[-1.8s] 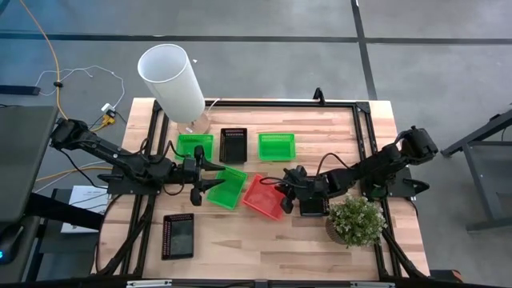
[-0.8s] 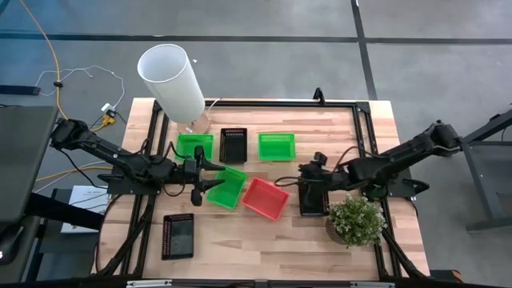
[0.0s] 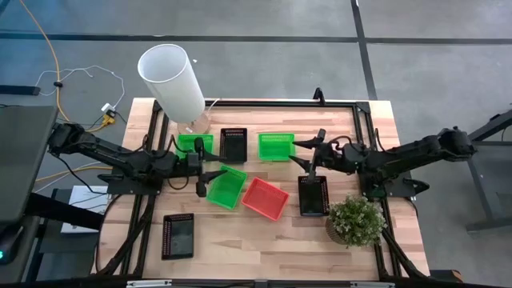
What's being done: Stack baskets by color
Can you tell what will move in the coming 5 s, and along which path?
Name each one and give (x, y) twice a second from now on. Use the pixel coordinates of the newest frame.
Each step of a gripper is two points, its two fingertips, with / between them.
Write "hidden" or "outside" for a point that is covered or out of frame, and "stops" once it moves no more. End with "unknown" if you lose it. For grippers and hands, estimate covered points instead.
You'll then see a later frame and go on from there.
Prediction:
robot's left gripper: (227, 160)/(228, 170) (227, 157)/(228, 168) (227, 157)/(228, 168) (219, 152)/(222, 161) (199, 162)/(200, 171) (198, 155)/(199, 164) (203, 166)/(205, 175) (213, 179)/(217, 185) (213, 181)/(216, 186) (213, 178)/(216, 182) (210, 175)/(213, 180)

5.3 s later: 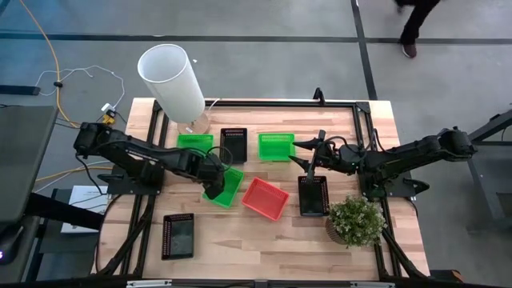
green plastic basket: (223, 186) (219, 185) (214, 184) (202, 167) (192, 148) (194, 149) (195, 154) (198, 158) stops
green plastic basket: (194, 147) (194, 147) (194, 147) (194, 147) (194, 147) (195, 148) (196, 151) (198, 156) stops
robot's left gripper: (209, 175)/(214, 181) (209, 179)/(213, 186) (210, 182)/(210, 182) (195, 148)/(195, 148) (192, 131)/(192, 131) (191, 134)/(191, 134) (194, 140)/(194, 140) (199, 147)/(199, 147) stops

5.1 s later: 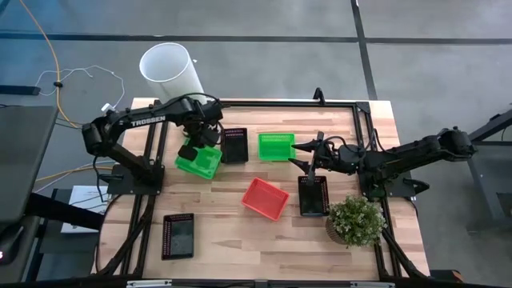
robot's left gripper: (203, 147)/(203, 147) (201, 146)/(201, 146) (200, 148)/(200, 148) (202, 147)/(202, 148) (205, 144)/(203, 149) (208, 136)/(207, 143) (213, 140)/(210, 148) (221, 141)/(218, 148) (228, 133)/(227, 141) (220, 157)/(221, 165) (221, 151)/(224, 155)

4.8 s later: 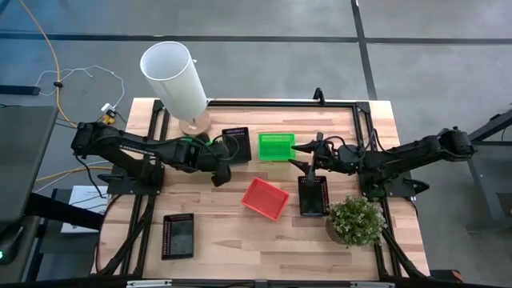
green plastic basket: (202, 154) (202, 154) (202, 154) (202, 154) (204, 152) (208, 152) (207, 159) (201, 165) stops
green plastic basket: (202, 155) (202, 155) (202, 155) (202, 155) (204, 153) (208, 153) (207, 160) (201, 166) stops
black plastic basket: (237, 145) (237, 145) (237, 145) (237, 145) (239, 145) (245, 145) stops
robot's left gripper: (221, 154)/(224, 160) (218, 150)/(222, 154) (213, 150)/(221, 156) (211, 150)/(221, 155) (217, 153)/(221, 155) (224, 155)/(224, 155) (217, 172)/(217, 172) (212, 177)/(212, 177) (212, 175)/(214, 178) (229, 164)/(232, 171) (232, 162)/(234, 171)

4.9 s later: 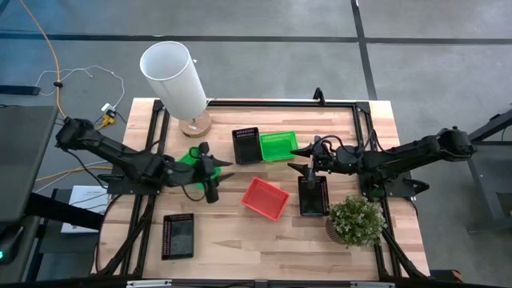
green plastic basket: (199, 167) (199, 167) (200, 167) (200, 167) (200, 167) (200, 167) (200, 167) (200, 167) (205, 166) (214, 161) (216, 160)
green plastic basket: (199, 168) (199, 168) (200, 168) (200, 168) (200, 168) (200, 168) (200, 168) (200, 168) (205, 167) (214, 162) (216, 160)
robot's left gripper: (233, 164)/(235, 172) (229, 156)/(230, 165) (228, 155)/(230, 164) (226, 146)/(229, 154) (220, 156)/(221, 164) (219, 155)/(220, 163) (213, 156)/(213, 157) (209, 173)/(209, 173) (220, 171)/(220, 171) (225, 156)/(225, 156) (226, 151)/(226, 151)
robot's right gripper: (287, 163)/(290, 153) (288, 159)/(291, 149) (292, 147)/(299, 140) (287, 159)/(290, 148) (281, 161)/(283, 151) (282, 161)/(283, 154) (289, 156)/(289, 156) (288, 156)/(288, 156) stops

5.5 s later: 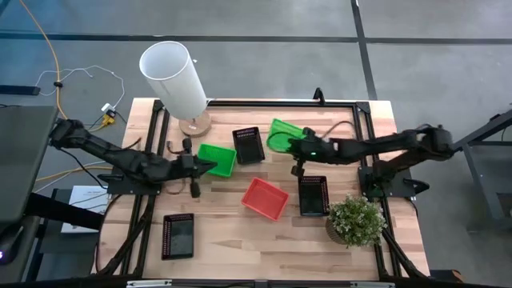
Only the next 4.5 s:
green plastic basket: (215, 160) (215, 160) (215, 160) (215, 160) (215, 160) (219, 161) (224, 162) (227, 162) stops
green plastic basket: (215, 161) (215, 161) (215, 161) (215, 161) (215, 161) (219, 162) (224, 163) (227, 163) stops
green plastic basket: (286, 138) (280, 136) (274, 137) (249, 144) (219, 150) (221, 153) (225, 157) (227, 158) stops
black plastic basket: (249, 146) (249, 146) (249, 146) (249, 146) (249, 145) (250, 144) (255, 142) stops
robot's left gripper: (218, 163)/(218, 163) (206, 161)/(206, 161) (206, 160)/(206, 160) (189, 169)/(189, 169) (191, 164)/(191, 164) stops
robot's right gripper: (286, 151)/(286, 151) (279, 152)/(279, 152) (279, 153)/(279, 153) (258, 160)/(258, 160) (221, 160)/(221, 160) (219, 166)/(219, 166) (226, 172)/(226, 172) (232, 172)/(232, 172) (231, 173)/(232, 164) (253, 170)/(253, 157)

